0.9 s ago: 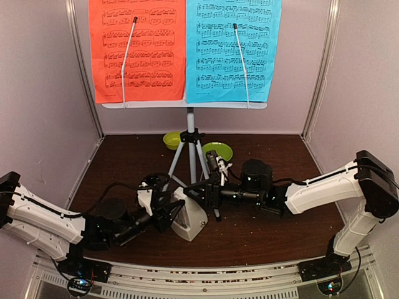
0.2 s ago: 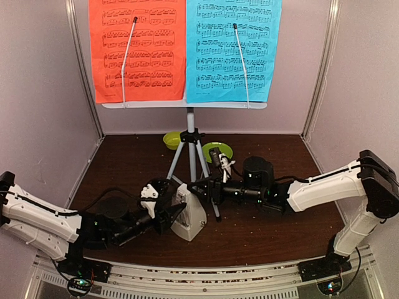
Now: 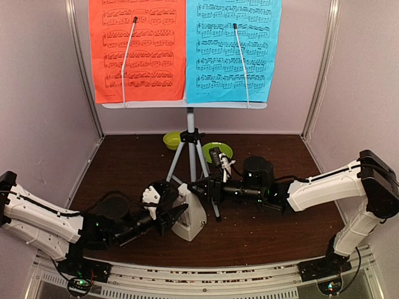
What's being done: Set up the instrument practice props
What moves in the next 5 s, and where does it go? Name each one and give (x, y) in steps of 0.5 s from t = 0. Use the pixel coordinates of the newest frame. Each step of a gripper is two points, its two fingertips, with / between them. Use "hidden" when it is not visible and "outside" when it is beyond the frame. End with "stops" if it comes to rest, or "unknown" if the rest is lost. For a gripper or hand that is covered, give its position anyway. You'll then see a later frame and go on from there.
clear plastic metronome cover: (181, 209) (166, 198) (139, 193) (144, 184) (150, 184) stops
robot's left gripper: (178, 196)/(187, 206) (158, 179)/(167, 186) (130, 171)/(140, 172) (138, 165)/(147, 165) (139, 160)/(156, 159) (137, 182)/(147, 184) (165, 201)/(170, 204) (172, 205)/(176, 208) (173, 213)/(177, 217) (164, 197)/(171, 202) (174, 203)/(178, 207)
robot's right gripper: (189, 188)/(197, 185) (190, 189)/(201, 185) (194, 196)/(208, 189) (196, 198)/(212, 190) (205, 208)/(221, 199) (208, 218)/(217, 213) (205, 216)/(209, 214) (202, 211)/(206, 209) (203, 211)/(212, 206) (200, 209)/(216, 198) (188, 205)/(205, 196)

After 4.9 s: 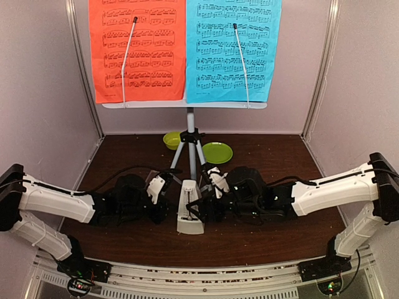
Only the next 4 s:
robot's left gripper: (173, 203)/(178, 207) (174, 204)/(179, 208) (174, 204)/(179, 208) (170, 198)/(178, 205) (163, 191)/(174, 200) (159, 190)/(171, 199) (144, 183)/(157, 190) (122, 162)/(138, 166) (121, 147)/(144, 152)
robot's right gripper: (188, 206)/(204, 196) (188, 198)/(203, 191) (194, 199)/(202, 195) (195, 202)/(208, 196) (196, 199)/(212, 192) (214, 197)/(230, 192) (230, 187)/(246, 185) (250, 161)/(269, 160) (265, 150)/(283, 149)

